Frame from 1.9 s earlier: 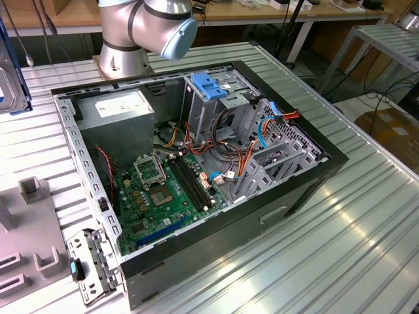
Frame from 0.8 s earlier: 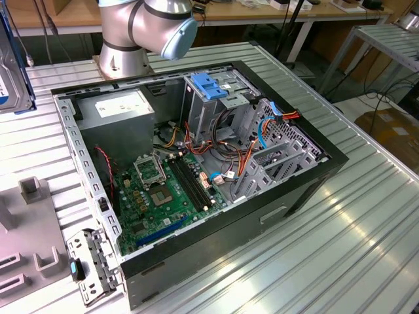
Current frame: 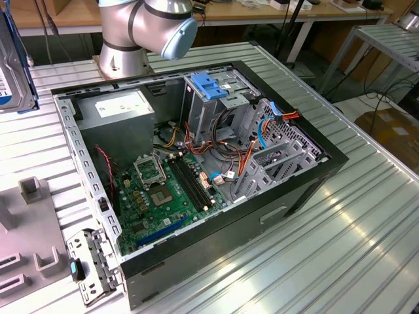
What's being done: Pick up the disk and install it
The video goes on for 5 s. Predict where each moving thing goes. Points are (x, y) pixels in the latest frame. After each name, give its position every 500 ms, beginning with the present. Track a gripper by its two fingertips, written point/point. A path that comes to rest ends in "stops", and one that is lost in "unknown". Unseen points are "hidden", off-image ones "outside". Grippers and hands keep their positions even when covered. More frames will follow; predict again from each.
hard disk in blue caddy: (4, 63) (8, 61) (9, 60) (11, 59) (14, 59) (16, 58) (20, 57) (23, 57) (25, 56) (30, 56) (36, 55)
gripper: outside outside outside outside outside outside outside outside outside outside outside/(2, 38)

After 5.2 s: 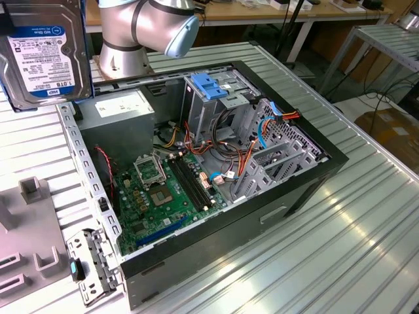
hard disk in blue caddy: (41, 55) (47, 55) (55, 54) (60, 54) (65, 54) (69, 55) (76, 56) (83, 57) (90, 58) (97, 59) (106, 58)
gripper: (2, 26)/(6, 38) (12, 25)/(16, 37) (20, 24)/(24, 36) (29, 24)/(33, 35) (35, 23)/(39, 35) (37, 25)/(42, 37) (40, 31)/(45, 43) (45, 34)/(50, 47) (56, 35)/(61, 47) (70, 34)/(76, 46) (79, 34)/(85, 46)

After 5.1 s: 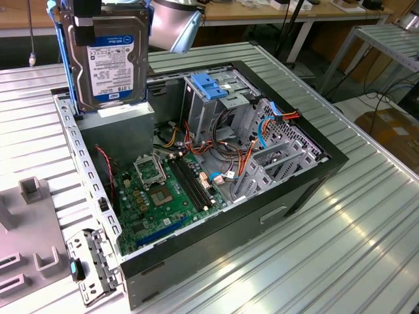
hard disk in blue caddy: (107, 58) (114, 57) (117, 57) (117, 57) (118, 57) (122, 56) (130, 56) stops
gripper: (80, 34)/(87, 46) (90, 33)/(97, 45) (92, 33)/(99, 45) (92, 33)/(99, 45) (93, 33)/(99, 44) (97, 33)/(104, 44) (105, 32)/(112, 43) stops

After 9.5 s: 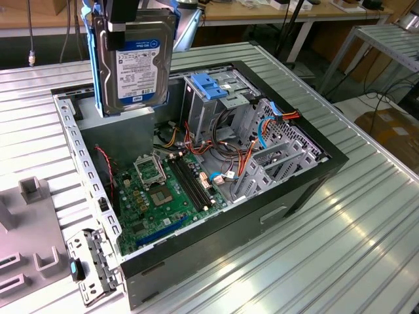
hard disk in blue caddy: (135, 61) (135, 62) (136, 62) (136, 63) (136, 63) (137, 65) (139, 67) (141, 69) (142, 71) (143, 73) (144, 75)
gripper: (111, 38)/(118, 49) (111, 38)/(119, 50) (112, 39)/(119, 50) (112, 39)/(119, 51) (112, 39)/(120, 51) (112, 40)/(120, 51) (115, 41)/(123, 53) (117, 46)/(125, 58) (119, 48)/(126, 60) (120, 51)/(128, 63) (121, 52)/(129, 64)

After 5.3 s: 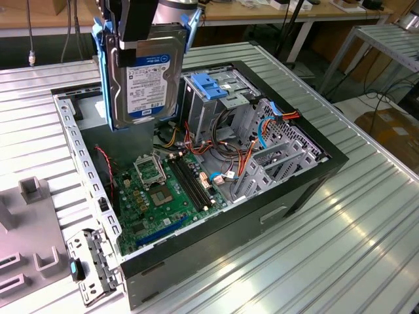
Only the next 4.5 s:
hard disk in blue caddy: (145, 77) (147, 79) (149, 81) (151, 84) (153, 87) (155, 90) (158, 94) (168, 93) (180, 92) (194, 90)
gripper: (121, 53)/(129, 65) (123, 56)/(131, 69) (125, 59)/(133, 71) (126, 61)/(135, 74) (128, 64)/(137, 77) (130, 67)/(139, 81) (133, 71)/(142, 85) (145, 71)/(155, 85) (164, 69)/(173, 82) (175, 69)/(184, 81)

